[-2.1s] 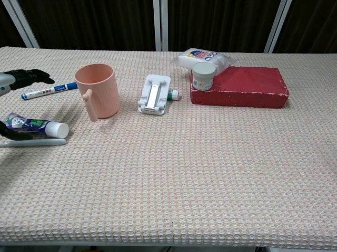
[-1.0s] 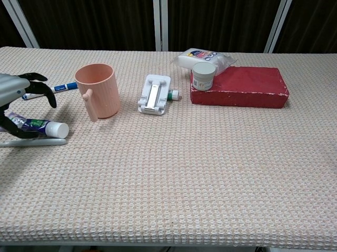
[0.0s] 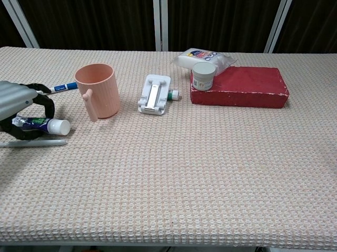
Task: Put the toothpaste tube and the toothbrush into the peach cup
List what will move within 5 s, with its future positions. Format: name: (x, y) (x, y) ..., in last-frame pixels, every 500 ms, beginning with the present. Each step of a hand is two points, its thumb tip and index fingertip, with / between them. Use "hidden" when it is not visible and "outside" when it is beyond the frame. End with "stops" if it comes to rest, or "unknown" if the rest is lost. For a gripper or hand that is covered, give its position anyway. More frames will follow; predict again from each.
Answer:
purple toothpaste tube with white cap: (38, 125) (37, 115) (21, 66) (36, 42) (76, 39) (86, 51) (88, 66) (88, 74) stops
left robot hand: (43, 132)/(50, 119) (45, 120)/(46, 107) (20, 62)/(14, 46) (34, 36)/(25, 21) (77, 35)/(68, 22) (89, 49)/(79, 36) (90, 65)/(81, 51) (88, 74)/(81, 59) (87, 72)/(79, 57) (32, 29)/(22, 19) (4, 107)/(8, 72)

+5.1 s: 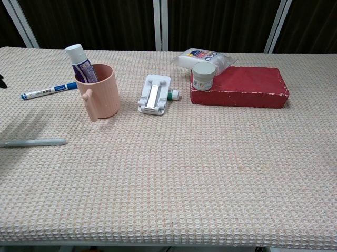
light grey toothbrush: (26, 143) (26, 143) (26, 143) (26, 143) (26, 143) (22, 136) hidden hidden (1, 2) (74, 3) (82, 15)
left robot hand: (0, 129)/(7, 87) (30, 139)/(45, 113) (47, 143)/(58, 128) (50, 148)/(57, 136) (52, 147)/(56, 139) (49, 137)/(52, 132) outside outside outside outside (75, 0)/(72, 0)

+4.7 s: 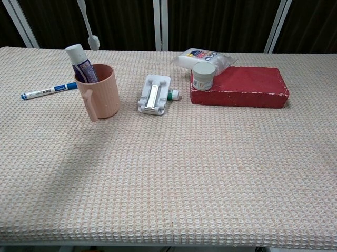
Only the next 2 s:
light grey toothbrush: (82, 5) (82, 22) (88, 41) (103, 71) (103, 71)
left robot hand: outside (75, 0)/(72, 0) (81, 5)/(91, 13) (69, 0)/(71, 4) outside

